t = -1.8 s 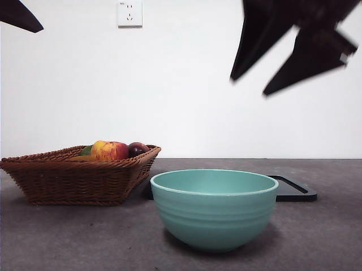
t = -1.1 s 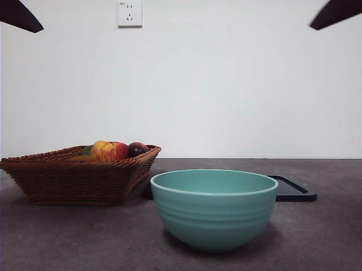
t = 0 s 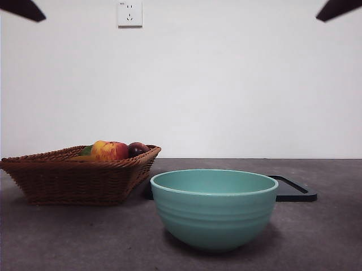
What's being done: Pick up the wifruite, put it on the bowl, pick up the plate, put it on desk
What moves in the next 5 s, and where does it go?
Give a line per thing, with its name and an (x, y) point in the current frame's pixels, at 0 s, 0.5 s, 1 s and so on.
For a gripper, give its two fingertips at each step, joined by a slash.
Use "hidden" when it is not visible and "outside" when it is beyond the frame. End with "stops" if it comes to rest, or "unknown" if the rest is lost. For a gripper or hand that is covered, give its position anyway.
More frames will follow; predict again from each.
left black gripper: (57, 0)/(42, 20) (50, 1)/(46, 6) (50, 1)/(46, 6) (50, 1)/(46, 6) outside outside outside outside outside outside outside
right black gripper: (304, 0)/(320, 20) (309, 3)/(314, 10) stops

